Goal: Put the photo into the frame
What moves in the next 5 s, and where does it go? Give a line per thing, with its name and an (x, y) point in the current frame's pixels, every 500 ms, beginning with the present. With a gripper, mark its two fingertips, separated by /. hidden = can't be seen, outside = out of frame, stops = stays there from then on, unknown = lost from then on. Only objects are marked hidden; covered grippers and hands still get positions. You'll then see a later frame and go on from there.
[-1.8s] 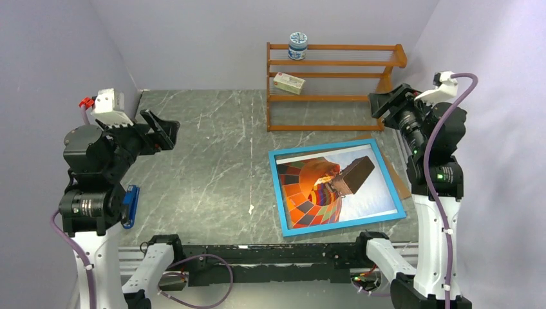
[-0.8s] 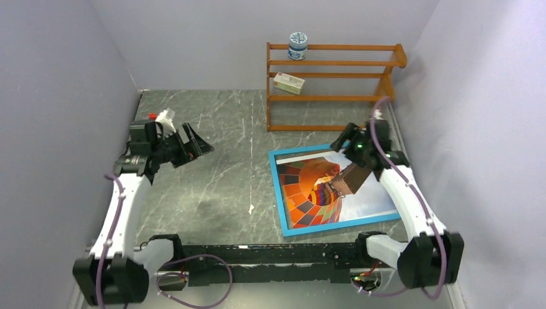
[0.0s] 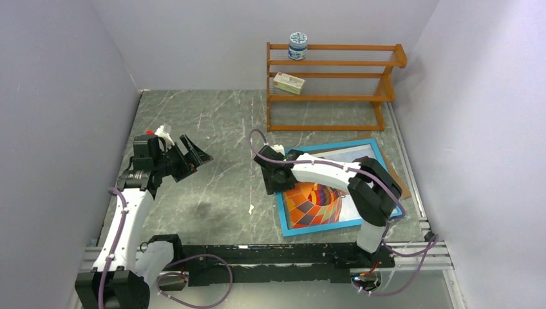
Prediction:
blue wooden picture frame: (333, 184) (333, 184) (328, 176) (327, 174) (330, 173) (336, 172) (337, 172) (342, 174) (348, 172) (347, 171) (342, 171)
robot's left gripper: (196, 169)/(211, 157) (212, 182)/(223, 169) (246, 197)/(258, 188) (282, 201)/(287, 197) (288, 199)/(290, 198) (289, 200)/(292, 200) (289, 204)/(292, 204) (289, 203)/(292, 204) (279, 197)/(288, 202) (269, 170)/(287, 177) (275, 159)/(286, 164)
robot's right gripper: (272, 192)/(284, 189) (276, 194)/(280, 192) (273, 181)/(278, 181) (273, 177)/(278, 177) (276, 157)/(294, 163) (321, 125)/(329, 144) (340, 123)/(341, 133) (351, 123)/(351, 127) (357, 121)/(356, 126) (354, 121)/(354, 126) (349, 122)/(349, 127)

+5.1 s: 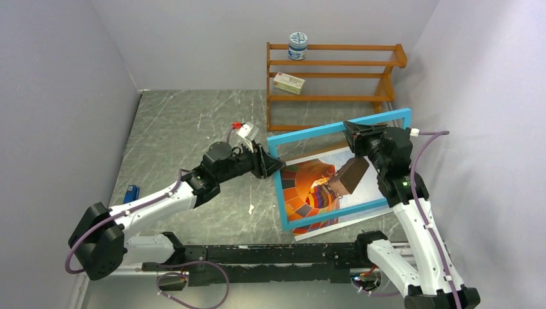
blue wooden picture frame: (341, 172) (341, 174) (348, 171) (346, 136) (294, 135) (238, 139) (229, 137) (221, 135) (216, 133) (216, 138) (222, 151)
robot's left gripper: (280, 160)/(285, 163) (282, 163)/(285, 166) (275, 158)/(287, 169) (238, 131)/(258, 140) (210, 138)/(230, 130) (216, 144)/(227, 135) (219, 151)/(230, 141) (210, 157)/(223, 147) (209, 160)/(224, 150) (216, 156)/(220, 153) (195, 167)/(200, 165)
robot's right gripper: (347, 123)/(346, 127) (344, 121)/(344, 136) (347, 120)/(347, 125) (338, 87)/(339, 91) (260, 105)/(263, 107) (206, 125)/(208, 126) (193, 120)/(193, 123) (194, 125)/(195, 128) (194, 119)/(195, 122) (202, 119)/(202, 122) (247, 117)/(248, 120)

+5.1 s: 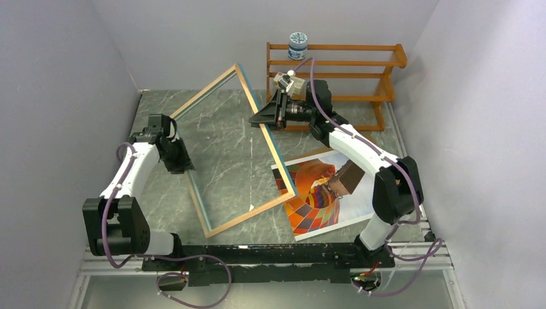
blue wooden picture frame: (224, 155) (217, 162) (209, 168) (205, 171) stops
robot's left gripper: (187, 171)/(193, 168) (167, 178)/(173, 176) (161, 179)/(166, 177) (155, 181)/(165, 177) (147, 181)/(168, 172) (176, 155)/(200, 147) (225, 158)/(249, 155) (261, 176)/(283, 181) (266, 160)/(287, 165) (271, 163)/(289, 167) (275, 169)/(287, 170)
robot's right gripper: (250, 120)/(251, 123) (246, 140)/(249, 143) (248, 144)/(258, 149) (260, 140)/(272, 144) (273, 139)/(287, 144) (305, 137)/(323, 142) (324, 161)/(344, 169) (326, 181)/(345, 191) (324, 188)/(341, 198) (322, 189)/(340, 198) (318, 187)/(334, 197)

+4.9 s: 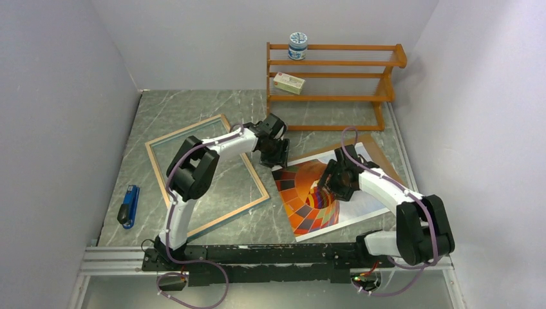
hot-air balloon photo: (331, 189) (331, 189) (332, 188) (332, 188) (334, 186) (330, 161) (330, 158) stops
robot's left gripper: (274, 168)/(287, 169) (275, 168)/(289, 169) (275, 172)/(285, 172) (276, 167)/(283, 166) (283, 163)/(283, 163) (283, 139)/(283, 139) (260, 143)/(277, 143) (274, 187)/(295, 188) (284, 217)/(305, 219) (288, 218)/(306, 220) (294, 216)/(309, 216)
robot's right gripper: (319, 188)/(335, 197) (315, 183)/(330, 193) (313, 181)/(328, 191) (313, 180)/(327, 190) (320, 178)/(336, 186) (318, 175)/(335, 182) (316, 181)/(333, 188) (316, 179)/(332, 187) (328, 180)/(348, 190) (330, 201)/(348, 211) (315, 191)/(330, 201)

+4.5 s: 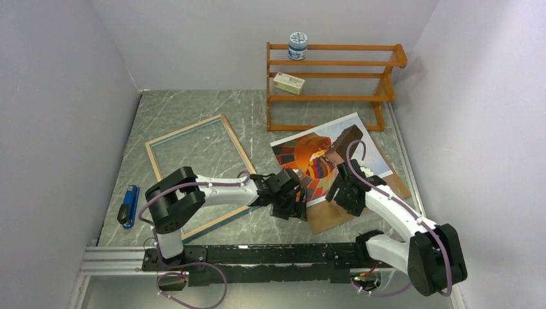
clear plastic sheet: (340, 181) (340, 181) (340, 181) (340, 181) (339, 180) (333, 178) (328, 176) (284, 162) (228, 142) (238, 118) (221, 153)
robot's left gripper: (288, 218)/(306, 220) (294, 216)/(309, 216) (297, 217)/(306, 216) (299, 213)/(305, 210) (297, 209)/(301, 207) (300, 207)/(300, 207) (294, 197)/(294, 197) (261, 190)/(261, 190) (217, 149)/(217, 149) (218, 123)/(218, 123) (210, 130)/(210, 130)
robot's right gripper: (330, 201)/(348, 211) (315, 191)/(330, 201) (309, 187)/(323, 198) (309, 187)/(322, 198) (308, 186)/(321, 197) (307, 184)/(321, 195) (314, 175)/(333, 184) (316, 166)/(336, 173) (309, 157)/(326, 165) (278, 162)/(294, 153) (243, 181)/(262, 157)

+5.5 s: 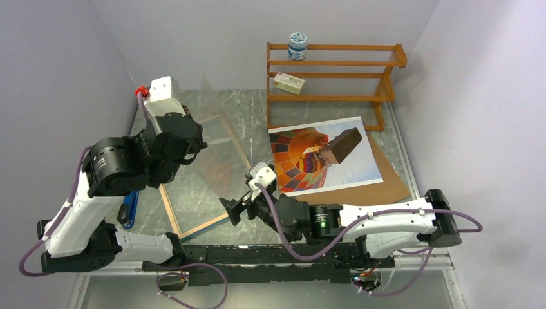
clear plastic sheet: (215, 141) (202, 134) (201, 132) (211, 137) (231, 142) (252, 147) (265, 140) (277, 124) (289, 108) (302, 117) (314, 131)
robot's left gripper: (200, 126)/(200, 126) (191, 111)/(191, 111) (192, 111)/(192, 111) (190, 117)/(194, 115) (182, 116)/(213, 105) (201, 142)/(232, 135) (195, 142)/(225, 136) (164, 136)/(192, 130) (226, 159)/(253, 158) (226, 159)/(245, 152) (242, 154)/(253, 151)
robot's right gripper: (220, 196)/(245, 174) (215, 193)/(242, 173) (213, 182)/(233, 169) (226, 164)/(226, 164) (251, 140)/(251, 140) (273, 129)/(273, 129) (283, 129)/(283, 129) (281, 123)/(281, 123) (291, 89)/(291, 89) (314, 111)/(314, 111) (328, 124)/(328, 124)

